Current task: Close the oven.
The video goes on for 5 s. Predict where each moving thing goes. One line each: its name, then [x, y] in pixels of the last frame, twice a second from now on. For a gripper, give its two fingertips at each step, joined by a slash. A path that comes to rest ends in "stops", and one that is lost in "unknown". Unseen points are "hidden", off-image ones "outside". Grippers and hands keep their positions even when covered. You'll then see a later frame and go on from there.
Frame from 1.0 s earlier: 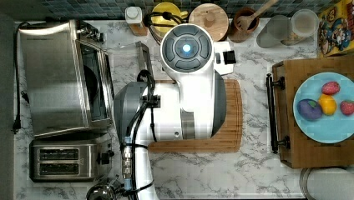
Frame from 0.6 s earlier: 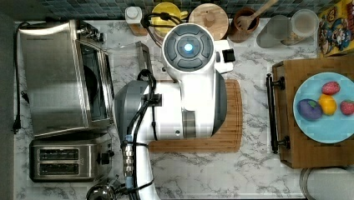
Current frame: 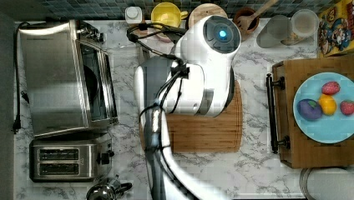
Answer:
toaster oven glass door: [131, 83] [131, 83] [131, 83] [131, 83] [131, 83] [131, 83] [131, 83] [130, 83] [128, 82] [123, 81] [114, 82]
gripper: [172, 72]/[166, 71] [158, 68]/[154, 68] [158, 74]/[155, 73] [163, 79]/[159, 78] [159, 75]/[155, 75] [155, 81]/[151, 81] [154, 82]/[151, 82] [154, 81]/[150, 81] [150, 79]/[146, 79] [137, 73]/[133, 75] [114, 66]/[110, 68]

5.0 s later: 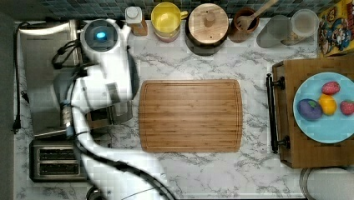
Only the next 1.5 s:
toaster oven glass door: [114, 82] [102, 84] [100, 84] [98, 84]
gripper: [114, 66]/[110, 68] [93, 72]/[89, 75] [87, 70]/[82, 72] [83, 67]/[77, 69]

